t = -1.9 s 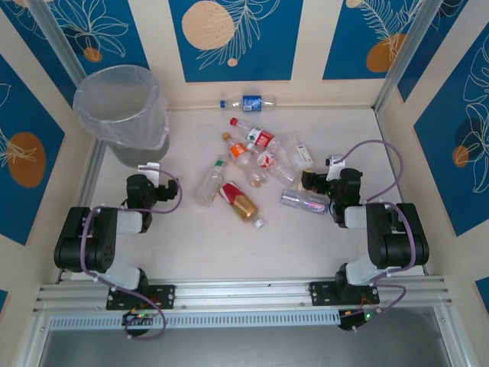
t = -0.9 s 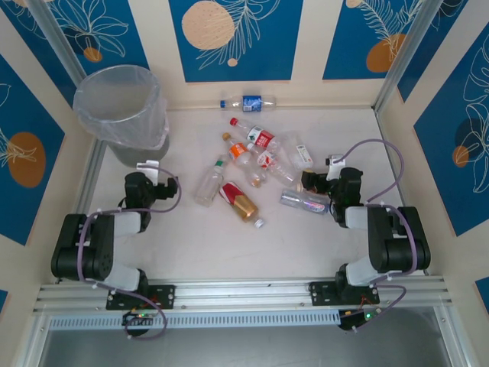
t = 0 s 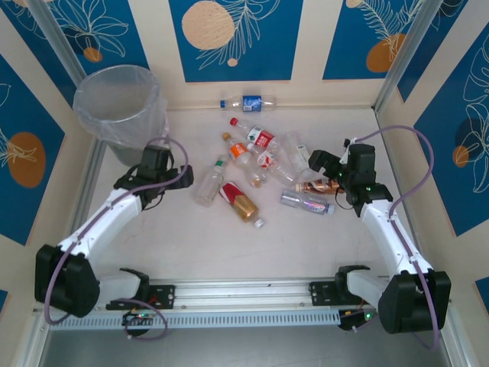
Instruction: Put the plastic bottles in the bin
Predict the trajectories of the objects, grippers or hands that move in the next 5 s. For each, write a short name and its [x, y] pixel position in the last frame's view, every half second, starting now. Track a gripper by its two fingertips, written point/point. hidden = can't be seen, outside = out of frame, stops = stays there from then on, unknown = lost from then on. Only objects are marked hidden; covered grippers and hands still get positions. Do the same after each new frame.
clear bottle with green label: [211, 182] [211, 182] [211, 182] [210, 182] [208, 183] [206, 181] [199, 158] [182, 115] [164, 71] [134, 53] [127, 64]
robot's left gripper: [159, 177]/[187, 174] [183, 185]/[209, 192] [195, 176]/[219, 183] [203, 169]/[224, 177] [206, 173]/[219, 178] [204, 175]/[216, 180] [202, 157]/[215, 161] [191, 131]/[205, 134] [161, 76]/[176, 75] [123, 49]/[138, 47] [113, 62]/[127, 59]
robot's right gripper: [316, 156]/[339, 167] [314, 162]/[337, 173] [311, 164]/[335, 175] [312, 167]/[336, 178] [309, 167]/[333, 177] [289, 165]/[310, 165] [277, 170]/[296, 163] [276, 161]/[295, 156] [274, 154]/[293, 149] [274, 157]/[293, 151] [274, 159]/[293, 154]

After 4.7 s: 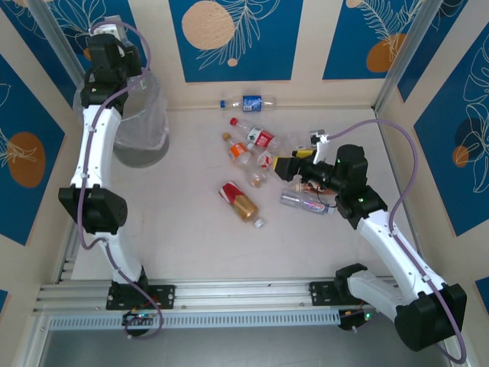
clear bottle with green label: [124, 52] [129, 73] [135, 92] hidden hidden hidden hidden hidden hidden hidden hidden
robot's left gripper: [114, 55]/[129, 52] [118, 72]/[132, 69] [123, 92]/[138, 88] [118, 92]/[141, 86] [111, 76]/[140, 65] [153, 103]/[181, 97] [165, 151]/[191, 147] [164, 161]/[190, 155] [165, 166]/[190, 161] [167, 168]/[192, 162] [179, 169]/[200, 161]
robot's right gripper: [274, 158]/[293, 153] [274, 159]/[293, 154] [274, 162]/[293, 157] [274, 162]/[294, 158] [267, 174]/[287, 170] [255, 207]/[274, 200] [253, 229]/[270, 220] [251, 231]/[264, 221] [252, 226]/[261, 219] [253, 225]/[259, 220] [248, 218]/[254, 213]

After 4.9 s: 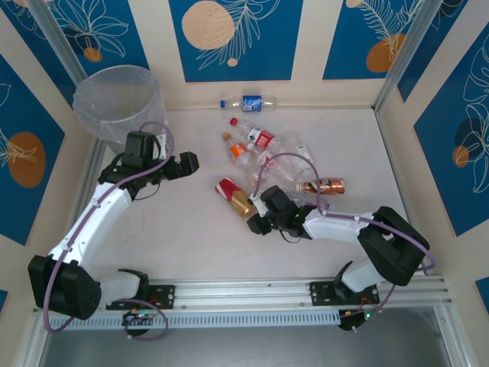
red and gold bottle: [238, 200] [235, 183] [233, 175] [231, 171] [230, 171] [230, 171] [224, 161] [207, 143] [169, 112] [132, 82] [106, 79]
robot's left gripper: [173, 170]/[196, 163] [198, 169]/[218, 161] [222, 174]/[239, 164] [223, 166]/[237, 158] [224, 163]/[235, 158] [224, 163]/[235, 158] [221, 156]/[233, 152] [198, 136]/[214, 133] [159, 106]/[176, 101] [120, 76]/[135, 67] [93, 78]/[105, 65]
robot's right gripper: [251, 222]/[256, 217] [244, 207]/[250, 203] [235, 196]/[241, 193] [234, 196]/[240, 193] [233, 196]/[239, 193] [233, 196]/[239, 193] [229, 198]/[249, 188] [245, 191]/[266, 184] [254, 191]/[277, 187] stops

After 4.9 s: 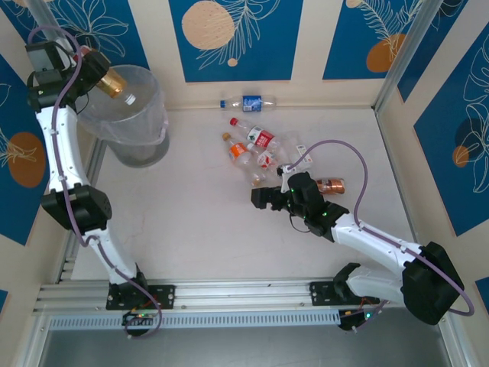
red and gold bottle: [106, 76] [104, 90] [108, 103] [114, 111] [120, 119] [122, 122] [122, 122] hidden [122, 122] stops
clear bottle with purple label: hidden hidden hidden hidden hidden hidden hidden [306, 202] [305, 204] [301, 211] [294, 218]
robot's left gripper: [94, 75]/[106, 63] [91, 90]/[105, 79] [97, 100]/[112, 92] [101, 102]/[124, 94] [102, 99]/[128, 91] [110, 92]/[137, 85] [148, 83]/[176, 81] [181, 116]/[206, 116] [186, 129]/[210, 130] [183, 131]/[208, 131] [183, 132]/[207, 132]
robot's right gripper: [254, 191]/[277, 188] [255, 191]/[277, 188] [254, 193]/[277, 190] [254, 197]/[276, 193] [253, 198]/[276, 195] [255, 198]/[277, 195] [282, 188]/[306, 192] [298, 189]/[322, 196] [298, 191]/[322, 197] [290, 196]/[313, 202] [278, 211]/[303, 212]

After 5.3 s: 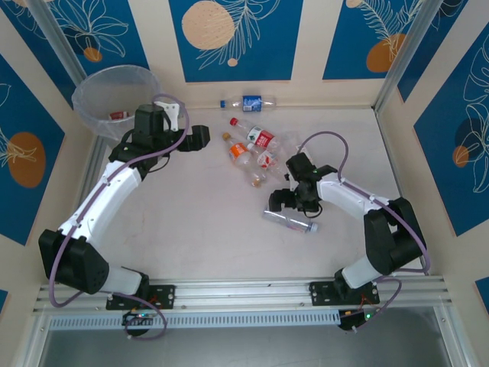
clear bottle with purple label: [290, 220] [287, 225] [289, 226] [291, 226] [292, 225] [291, 221] [276, 201] [250, 177] [241, 169] [236, 164] [231, 160]
robot's left gripper: [182, 133]/[207, 133] [181, 136]/[206, 135] [178, 140]/[204, 140] [175, 140]/[202, 140] [175, 140]/[201, 140] [174, 142]/[201, 143] [186, 146]/[209, 144] [224, 162]/[241, 156] [233, 159]/[245, 153] stops
robot's right gripper: [275, 209]/[301, 209] [267, 218]/[288, 204] [268, 229]/[285, 212] [276, 231]/[293, 214] [297, 243]/[310, 222] [298, 233]/[305, 221] [278, 209]/[286, 199] [250, 191]/[259, 183] [240, 190]/[249, 183] [236, 190]/[244, 183] [233, 191]/[246, 181]

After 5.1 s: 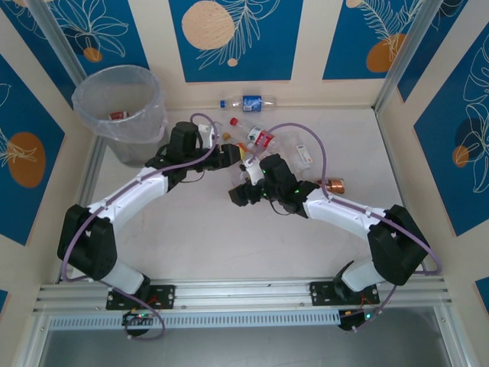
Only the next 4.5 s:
clear bottle with purple label: [230, 159] [230, 158] [210, 134] [190, 110] [169, 96] [146, 86] [122, 77] [124, 88] [132, 105] hidden
robot's left gripper: [235, 158]/[244, 155] [233, 157]/[241, 155] [229, 149]/[238, 147] [196, 110]/[206, 108] [160, 72]/[172, 69] [122, 53]/[134, 48] [105, 59]/[117, 54] [120, 83]/[132, 79] [133, 101]/[145, 95] [131, 107]/[150, 97]
robot's right gripper: [231, 191]/[246, 180] [232, 193]/[251, 177] [244, 188]/[266, 176] [251, 178]/[274, 174] [252, 179]/[276, 175] [253, 180]/[276, 177] [253, 181]/[277, 177] [253, 182]/[277, 179] stops

